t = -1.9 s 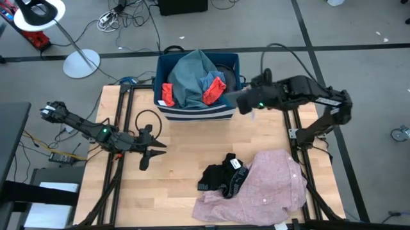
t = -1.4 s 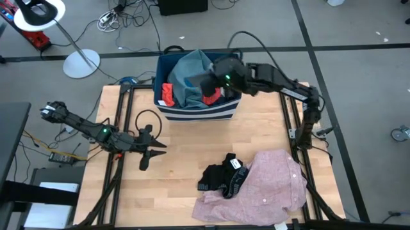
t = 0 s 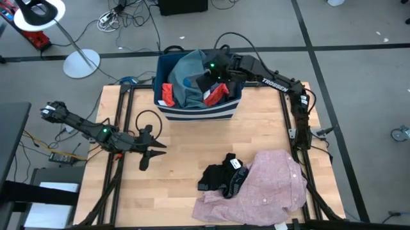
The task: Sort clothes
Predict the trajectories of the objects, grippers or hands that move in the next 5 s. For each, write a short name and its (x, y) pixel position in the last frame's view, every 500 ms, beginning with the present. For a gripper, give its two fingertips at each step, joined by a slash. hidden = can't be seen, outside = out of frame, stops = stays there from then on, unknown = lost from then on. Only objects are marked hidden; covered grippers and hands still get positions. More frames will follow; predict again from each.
black underwear: (224, 176) (224, 176) (224, 176) (224, 176) (224, 176) (224, 176) (224, 176) (223, 177) (225, 172) (234, 147) (222, 111)
robot's right gripper: (206, 77)/(211, 74) (220, 87)/(226, 83) (224, 116)/(229, 112) (227, 141)/(234, 137) (228, 166)/(240, 161) (227, 173)/(239, 169) (228, 167)/(239, 162) (231, 166)/(232, 166) (233, 162)/(233, 162) (239, 139)/(239, 139) (229, 100)/(229, 99)

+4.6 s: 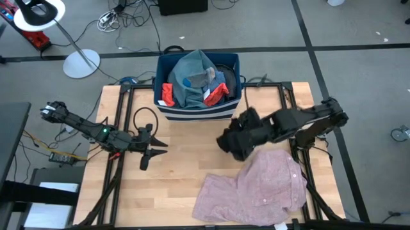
black underwear: (236, 142) (218, 103) (211, 76) (193, 73) (192, 86) (193, 94) (193, 92) stops
robot's left gripper: (168, 146)/(167, 152) (167, 145)/(167, 150) (167, 144)/(167, 150) (167, 138)/(168, 144) (167, 137)/(168, 142) (167, 136)/(168, 142) (167, 136)/(168, 141) (167, 136)/(168, 141) (167, 138)/(168, 143) (167, 140)/(168, 146) (167, 143)/(167, 148)
robot's right gripper: (238, 132)/(238, 132) (225, 89)/(225, 89) (213, 51)/(214, 51) (192, 49)/(192, 49) (187, 82)/(187, 82) (194, 98)/(195, 97) (189, 88)/(192, 86) (192, 79)/(197, 76) (213, 79)/(219, 75) (229, 112)/(236, 107) (241, 145)/(248, 142)

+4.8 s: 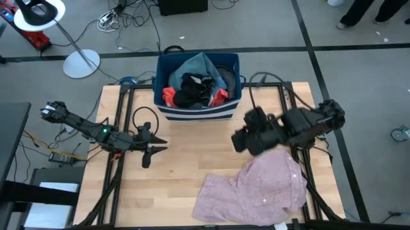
pink button-up shirt: (256, 191) (256, 191) (256, 191) (256, 191) (256, 191) (255, 191) (250, 193) (240, 189) (235, 169) (220, 137) (203, 100)
robot's right gripper: (237, 132)/(244, 127) (253, 163)/(261, 162) (271, 177)/(279, 176) (268, 185)/(274, 179) (272, 182)/(272, 174) (270, 184)/(270, 176) (267, 178)/(267, 178) (245, 171)/(245, 171) (230, 145)/(230, 145) (218, 116)/(218, 116) (206, 75)/(206, 74)

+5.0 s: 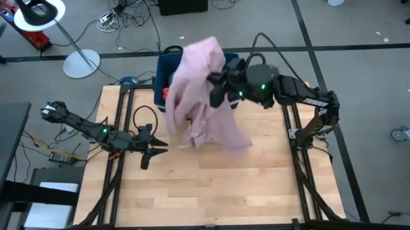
pink button-up shirt: (203, 100) (206, 69) (196, 86) (198, 97) (200, 104) (200, 104) (200, 101) stops
robot's right gripper: (206, 75)/(206, 74) (212, 31)/(213, 31) (189, 55)/(189, 55) (201, 83)/(201, 83) (206, 97)/(206, 97) (204, 90)/(206, 89) (205, 82)/(212, 80) (214, 89)/(220, 85) (235, 116)/(242, 111) (238, 129)/(244, 125) (226, 122)/(231, 119)

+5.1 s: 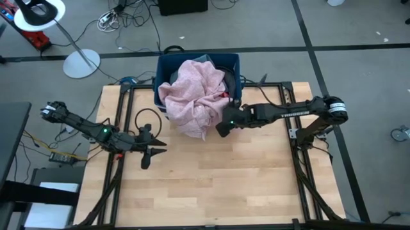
pink button-up shirt: (197, 100) (194, 103) (197, 91) (198, 83) (196, 86) stops
robot's right gripper: (223, 121)/(226, 119) (202, 113)/(202, 113) (206, 69)/(206, 69) (217, 29)/(217, 29) (192, 47)/(192, 47) (196, 87)/(196, 87) (201, 97)/(201, 97) (197, 88)/(199, 88) (201, 79)/(206, 78) (202, 92)/(205, 90) (205, 132)/(207, 126)

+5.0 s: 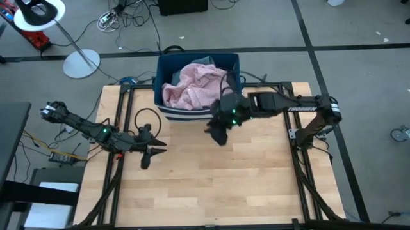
robot's left gripper: (166, 145)/(167, 150) (167, 149)/(167, 155) (161, 140)/(161, 146) (161, 136)/(161, 141) (158, 130)/(158, 136) (158, 133)/(158, 138) (161, 134)/(161, 140) stops
robot's right gripper: (205, 132)/(207, 126) (217, 161)/(219, 155) (212, 171)/(212, 165) (215, 163)/(215, 157) (214, 157)/(215, 150) (227, 150)/(226, 144) (231, 149)/(231, 142) (236, 144)/(236, 138) (243, 140)/(243, 134) (247, 135)/(247, 130) (250, 140)/(250, 134)

